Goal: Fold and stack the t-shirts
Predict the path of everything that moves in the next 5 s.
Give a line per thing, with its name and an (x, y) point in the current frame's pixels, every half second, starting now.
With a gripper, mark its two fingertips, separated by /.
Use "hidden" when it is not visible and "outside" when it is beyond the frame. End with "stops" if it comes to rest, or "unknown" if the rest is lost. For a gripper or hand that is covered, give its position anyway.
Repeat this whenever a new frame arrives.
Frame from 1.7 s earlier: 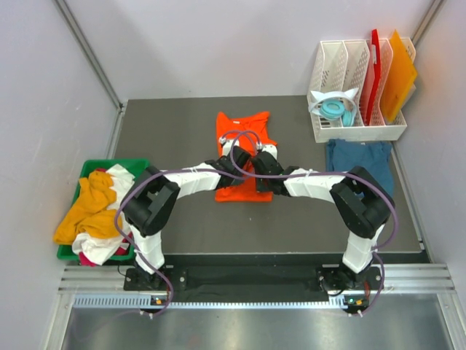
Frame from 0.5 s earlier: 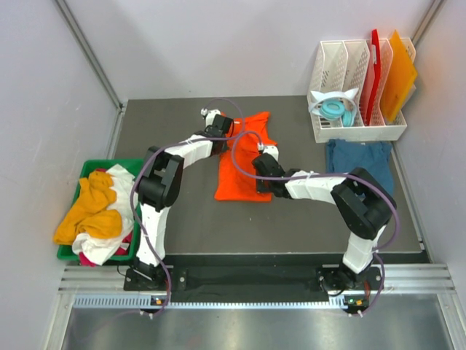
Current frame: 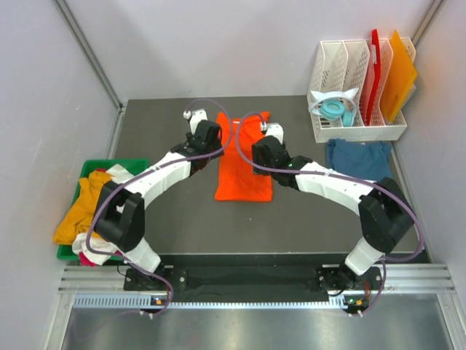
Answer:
orange t-shirt: (244, 158) (244, 158) (244, 158) (244, 158) (244, 158) (244, 158) (244, 158) (244, 158) (244, 158) (244, 163) (244, 175)
robot's left gripper: (206, 152)/(218, 148) (206, 188)/(218, 186) (212, 195)/(221, 193) (217, 205)/(217, 205) (206, 201)/(222, 197) (210, 202)/(222, 200) (212, 195)/(224, 193) (212, 191)/(224, 189) (218, 195)/(219, 195) (219, 203)/(219, 203) (221, 220)/(221, 220)
robot's right gripper: (257, 165)/(271, 163) (268, 190)/(281, 190) (267, 192)/(274, 193) (268, 194)/(268, 194) (268, 195)/(268, 195) (268, 195)/(268, 195) (267, 195)/(267, 195) (267, 195)/(267, 195) (267, 195)/(267, 195) (269, 197)/(269, 197) (270, 212)/(270, 212)

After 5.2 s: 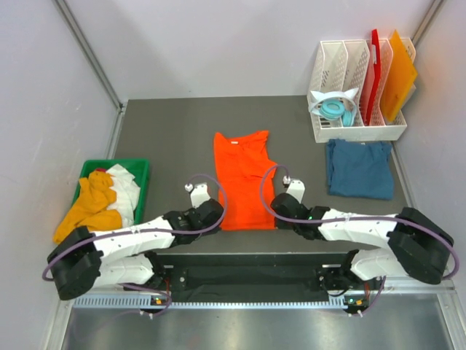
orange t-shirt: (245, 182) (243, 170) (247, 159) (249, 157) (247, 155) (246, 154) (247, 155) (247, 163) (246, 172) (246, 179) (247, 178)
robot's left gripper: (216, 223)/(216, 223) (217, 190)/(217, 190) (212, 152)/(212, 152) (217, 141)/(217, 141) (211, 133)/(211, 133) (202, 132)/(214, 128) (233, 145)/(234, 145) (236, 160)/(237, 160) (229, 181)/(230, 181) (225, 179)/(228, 178) (236, 171)/(236, 171)
robot's right gripper: (277, 217)/(277, 217) (276, 188)/(276, 188) (274, 147)/(274, 147) (273, 136)/(273, 136) (266, 128)/(266, 128) (258, 124)/(278, 126) (268, 146)/(268, 146) (268, 158)/(268, 158) (270, 183)/(270, 183) (264, 179)/(270, 179) (262, 169)/(262, 169)

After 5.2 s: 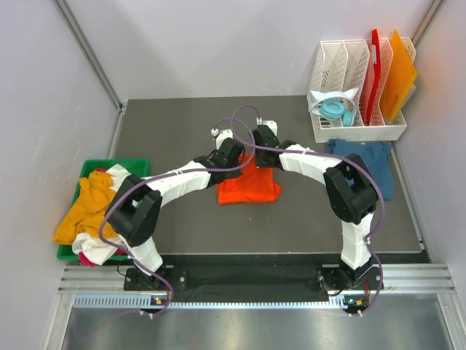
robot's left gripper: (235, 171)/(236, 171) (231, 175)/(233, 175) (202, 163)/(216, 161) (193, 171)/(207, 169) (211, 190)/(223, 190) (213, 199)/(224, 199) (214, 200)/(224, 200) (219, 195)/(238, 198) (230, 195)/(249, 193) (224, 192)/(250, 187) (227, 187)/(253, 188)
robot's right gripper: (262, 162)/(262, 162) (266, 160)/(272, 159) (288, 160)/(313, 160) (325, 177)/(354, 181) (336, 166)/(362, 174) (336, 158)/(362, 161) (327, 160)/(352, 161) (326, 160)/(352, 161) (326, 160)/(351, 161) (322, 134)/(348, 129) (330, 153)/(353, 137)

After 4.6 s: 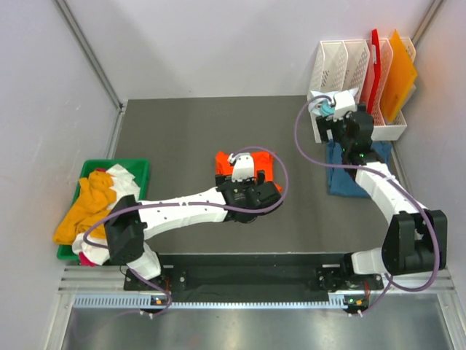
robot's left gripper: (226, 191)/(253, 188) (225, 189)/(251, 190) (236, 178)/(262, 181) (213, 170)/(233, 168) (242, 173)/(263, 174) (245, 178)/(267, 179) (227, 184)/(248, 185) (227, 186)/(249, 185) (212, 175)/(232, 172) (217, 180)/(236, 177) (234, 182)/(254, 182)
robot's right gripper: (325, 126)/(351, 118) (329, 157)/(352, 141) (303, 167)/(322, 152) (291, 160)/(296, 156) (299, 156)/(319, 138) (308, 166)/(329, 149) (306, 178)/(327, 163) (298, 176)/(318, 163) (291, 150)/(311, 139) (289, 166)/(308, 155) (276, 177)/(292, 166)

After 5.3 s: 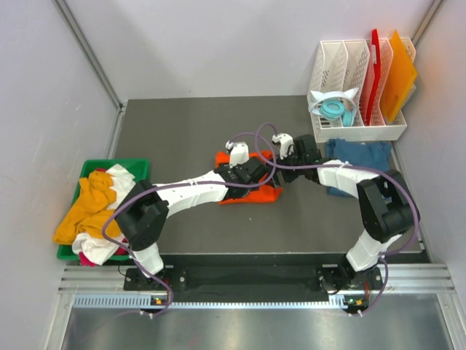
orange t-shirt: (247, 178) (247, 178) (247, 178) (248, 178) (249, 178) (262, 179) (277, 175) (304, 164) (329, 157) (345, 157) (357, 156)
robot's left gripper: (230, 184)/(249, 182) (214, 190)/(234, 186) (208, 193)/(227, 188) (208, 195)/(226, 189) (209, 195)/(227, 190) (209, 195)/(228, 190) (206, 198)/(225, 193) (203, 200)/(222, 195) (205, 201)/(223, 197) (208, 202)/(227, 198) (213, 201)/(231, 197)
robot's right gripper: (266, 182)/(281, 173) (258, 175)/(273, 168) (253, 174)/(268, 168) (255, 177)/(270, 172) (263, 179)/(263, 179) (279, 176)/(279, 176) (290, 169)/(290, 169) (311, 152)/(311, 152) (344, 148)/(344, 148) (361, 151)/(361, 151) (377, 153)/(377, 153)

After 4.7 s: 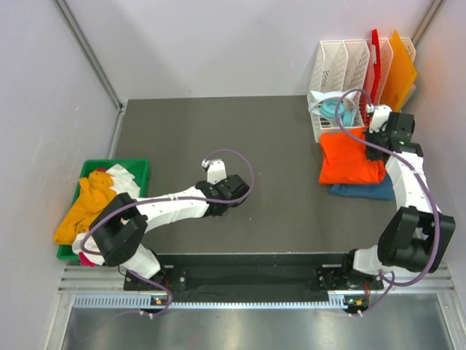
orange t-shirt: (351, 157) (360, 155) (358, 165) (364, 166) (371, 162) (372, 167) (372, 167) (369, 167) stops
robot's left gripper: (210, 201)/(228, 198) (213, 201)/(232, 198) (215, 203)/(234, 201) (217, 204)/(236, 202) (223, 204)/(242, 202) (224, 205)/(243, 203) (229, 206)/(247, 205) (231, 208)/(250, 208) (232, 212)/(251, 211) stops
robot's right gripper: (369, 152)/(369, 152) (379, 149)/(379, 149) (378, 170)/(378, 170) (384, 170)/(384, 170) (395, 159)/(395, 159) (379, 175)/(401, 174) (390, 146)/(395, 146) (375, 165)/(375, 165) (341, 172)/(341, 172) (354, 170)/(354, 170) (365, 156)/(365, 156)

